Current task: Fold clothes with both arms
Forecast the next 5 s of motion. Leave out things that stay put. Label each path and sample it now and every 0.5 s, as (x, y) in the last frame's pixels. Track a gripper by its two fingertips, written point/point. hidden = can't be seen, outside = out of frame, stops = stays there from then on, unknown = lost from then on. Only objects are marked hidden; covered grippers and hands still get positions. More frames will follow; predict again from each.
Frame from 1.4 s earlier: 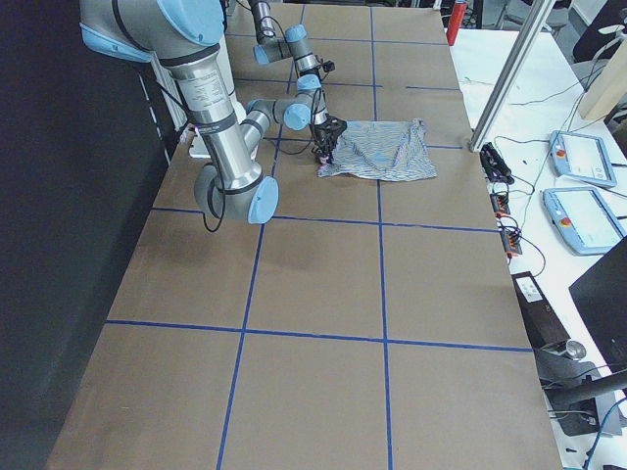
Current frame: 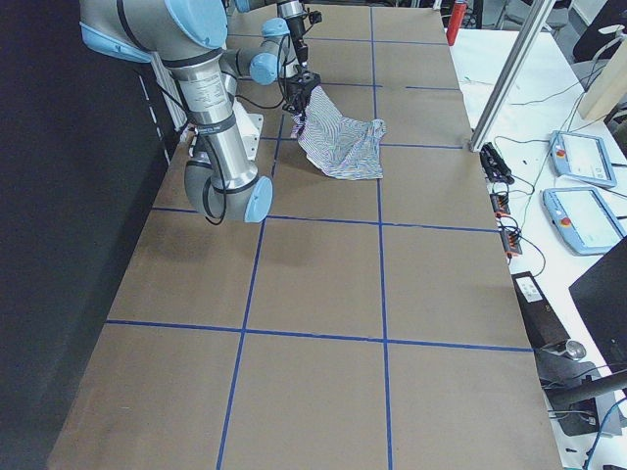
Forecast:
striped shirt: (338, 140) (344, 142) (350, 144) (354, 147) (357, 150) stops
robot's left gripper: (305, 77)/(306, 77) (322, 85)/(322, 85) (350, 90)/(350, 91) (368, 105)/(368, 105) (371, 111)/(371, 111) (376, 112)/(376, 112) (377, 114)/(378, 114) (376, 99)/(378, 105) (375, 89)/(376, 96) stops
robot's right gripper: (304, 120)/(304, 121) (315, 128)/(315, 128) (339, 136)/(338, 137) (360, 143)/(360, 144) (371, 150)/(370, 150) (372, 153)/(371, 154) (371, 155)/(371, 155) (375, 141)/(368, 152) (363, 133)/(358, 147) (357, 144)/(356, 155) (376, 157)/(376, 167)

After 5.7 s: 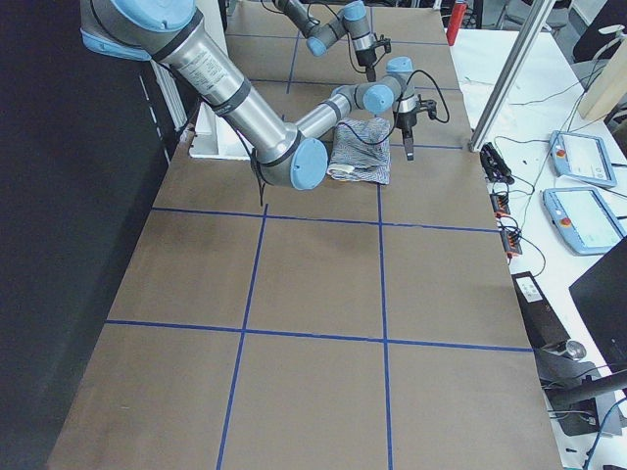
robot's left gripper: (374, 90)/(375, 97) (372, 97)/(373, 106) (378, 108)/(379, 120) (381, 106)/(380, 120) (393, 90)/(390, 103) (394, 40)/(387, 52) outside/(379, 0) outside outside stops
robot's right gripper: (408, 149)/(410, 162) (405, 139)/(407, 154) (404, 141)/(405, 157) (403, 145)/(405, 160) (402, 147)/(404, 162) (400, 161)/(406, 179) (391, 220)/(405, 244) (336, 296)/(343, 328) (305, 318)/(305, 354) stops

